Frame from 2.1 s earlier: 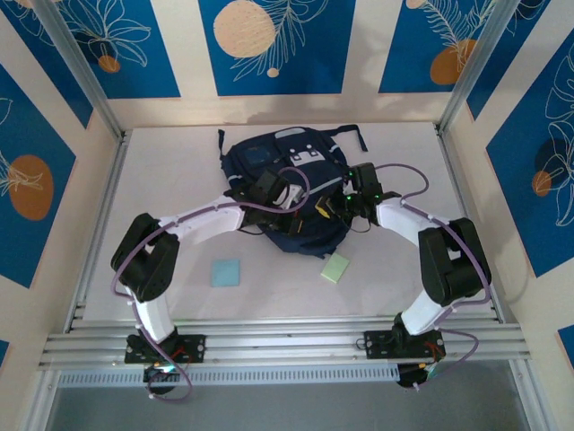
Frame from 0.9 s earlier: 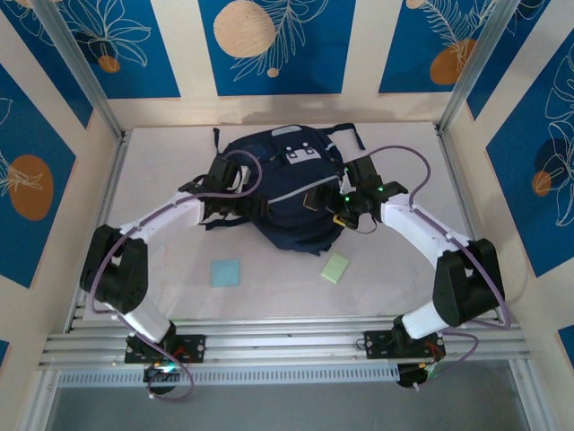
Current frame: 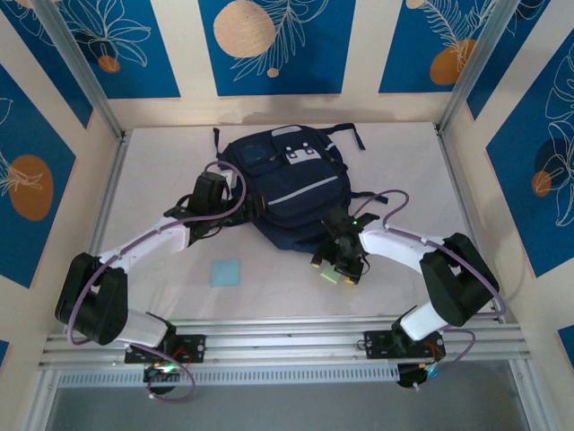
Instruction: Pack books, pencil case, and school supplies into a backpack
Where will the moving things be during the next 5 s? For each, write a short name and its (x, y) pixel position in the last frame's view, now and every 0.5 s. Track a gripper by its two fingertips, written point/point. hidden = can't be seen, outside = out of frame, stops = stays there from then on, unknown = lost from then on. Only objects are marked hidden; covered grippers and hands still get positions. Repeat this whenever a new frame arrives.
green sticky note pad: (335, 268) (337, 269) (351, 249) (365, 229) (376, 217) (380, 214) (360, 205) (326, 192) (315, 187) stops
green sticky note pad: (335, 268) (337, 270) (351, 251) (365, 231) (373, 224) (375, 227) stops
left gripper: (248, 187)/(260, 207) (248, 188)/(261, 208) (277, 193)/(283, 214) (305, 197)/(304, 220) (312, 199)/(306, 219) (303, 198)/(300, 208) (300, 192)/(299, 196) (300, 180)/(300, 184) stops
right gripper: (315, 265)/(349, 282) (321, 268)/(348, 283) (337, 248)/(360, 262) (354, 228)/(372, 242) (367, 217)/(380, 231) (371, 216)/(381, 229) (351, 209)/(359, 220) (317, 197)/(323, 206) (306, 187)/(316, 198) (339, 191)/(356, 206) (354, 204)/(376, 226)

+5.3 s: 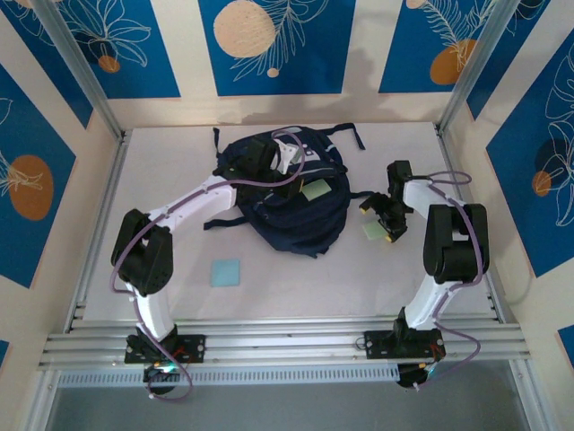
green sticky note pad: (377, 230) (376, 230) (375, 233) (376, 234) (378, 234) (373, 228) (337, 209) (308, 200) (304, 197) (302, 195) hidden
left gripper: (298, 181)/(298, 184) (298, 181)/(298, 184) (297, 181)/(297, 185) (297, 181)/(297, 185) (296, 182)/(296, 186) (296, 182)/(296, 186) (296, 181)/(296, 185) (295, 180)/(295, 183) (294, 179)/(294, 182) (290, 173)/(294, 183) (278, 180)/(285, 200)
right gripper: (362, 211)/(388, 239) (363, 212)/(387, 238) (361, 217)/(387, 242) (362, 226)/(388, 249) (365, 228)/(386, 246) (361, 223)/(378, 238) (326, 203)/(342, 216) (304, 197)/(316, 207) (305, 195)/(312, 201) (301, 191)/(314, 199) (305, 196)/(326, 209)

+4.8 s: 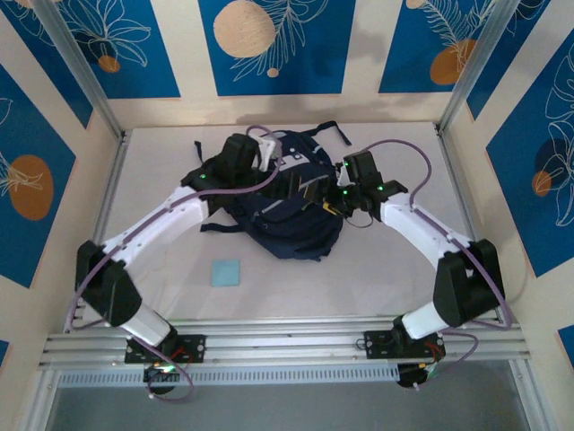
blue sticky note pad: (225, 273) (225, 273) (225, 273) (224, 274) (221, 275) (222, 274) (231, 252) (256, 218) (271, 212) (288, 207) (356, 200)
left gripper: (285, 166)/(294, 186) (266, 200)/(272, 222) (247, 234)/(251, 258) (234, 254)/(236, 280) (230, 255)/(232, 281) (223, 260)/(224, 287) (231, 243)/(233, 265) (254, 214)/(258, 231) (268, 207)/(275, 229) (274, 202)/(284, 231) (303, 207)/(301, 232)
right gripper: (305, 195)/(324, 207) (306, 199)/(328, 212) (306, 202)/(333, 218) (307, 205)/(335, 222) (307, 205)/(335, 222) (307, 205)/(335, 222) (302, 201)/(328, 219) (289, 195)/(304, 211) (282, 197)/(285, 207) (298, 201)/(299, 206) (365, 193)/(365, 198)

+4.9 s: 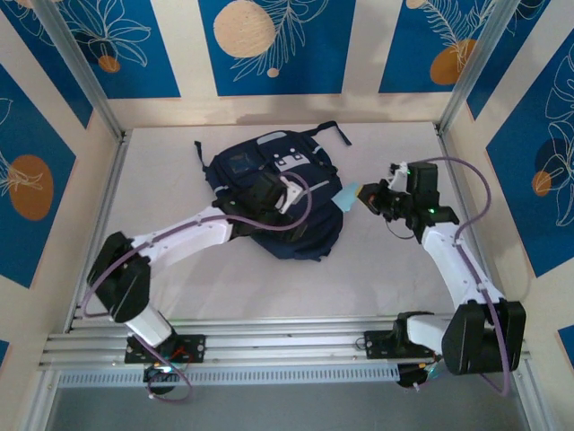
navy blue backpack: (279, 192) (279, 192) (279, 193) (281, 195) (283, 197) (283, 197) (283, 197) (284, 197) (289, 199) stops
blue sticky note pad: (347, 197) (367, 205) (348, 204) (324, 202) (310, 201) (310, 204) hidden hidden hidden hidden hidden
left gripper: (298, 206)/(299, 230) (300, 211)/(297, 224) (295, 196)/(294, 200) (295, 183)/(295, 187) (296, 180)/(298, 187) (289, 172)/(298, 193) (255, 181)/(265, 200) (251, 199)/(255, 213) (259, 207)/(261, 212) (264, 212)/(265, 216) (266, 211)/(268, 215)
right gripper: (357, 189)/(357, 194) (375, 201)/(375, 206) (358, 201)/(357, 205) (332, 193)/(329, 199) (315, 187)/(312, 197) (311, 199)/(322, 213) (278, 213)/(296, 228) (258, 223)/(270, 232) (265, 230)/(271, 235) (272, 235)/(276, 239) (284, 237)/(287, 240)

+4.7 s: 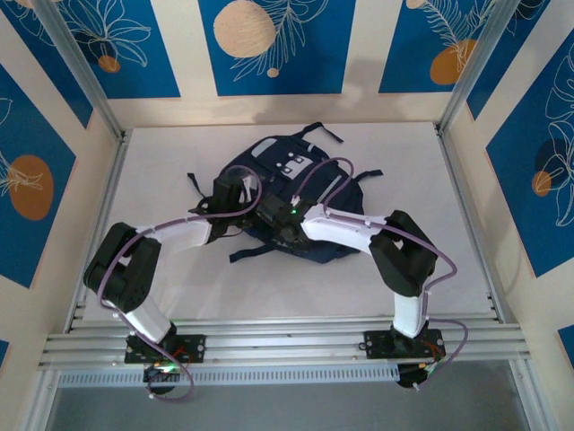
navy blue backpack: (291, 198) (290, 197) (288, 196) (284, 195) (281, 193) (281, 193) (274, 196) (262, 196) (259, 194) (269, 192) (282, 191)
left gripper: (264, 214)/(265, 217) (268, 210)/(270, 213) (268, 201)/(274, 211) (269, 200)/(279, 216) (274, 218)/(277, 223) (269, 220)/(270, 224) (241, 211)/(243, 214) (224, 210)/(227, 214) (223, 215)/(225, 219) (232, 217)/(234, 220) (244, 215)/(246, 219)
right gripper: (274, 236)/(277, 240) (291, 237)/(293, 241) (299, 234)/(301, 241) (293, 228)/(295, 240) (293, 228)/(295, 235) (318, 218)/(319, 223) (287, 230)/(289, 234) (251, 231)/(253, 235) (238, 231)/(241, 235) (253, 231)/(256, 235) (275, 227)/(278, 232)

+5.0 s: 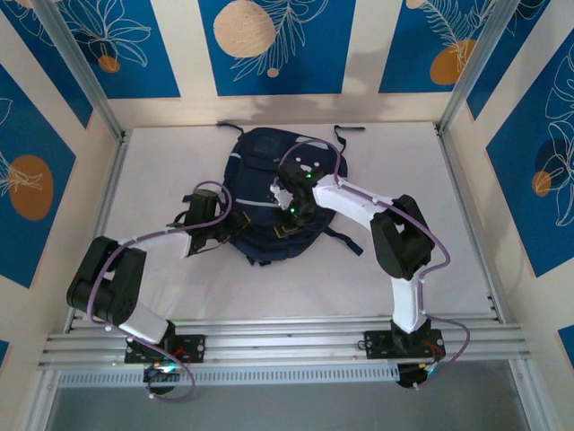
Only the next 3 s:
navy blue backpack: (282, 191) (283, 190) (283, 189) (287, 184) stops
left gripper: (244, 215)/(246, 219) (242, 215)/(244, 218) (242, 213)/(244, 216) (225, 207)/(230, 213) (202, 194)/(216, 206) (162, 212)/(204, 214) (160, 214)/(206, 214)
right gripper: (275, 227)/(278, 232) (306, 226)/(309, 231) (316, 219)/(319, 223) (321, 203)/(327, 213) (346, 197)/(349, 211) (360, 204)/(361, 219) (361, 203)/(361, 219)

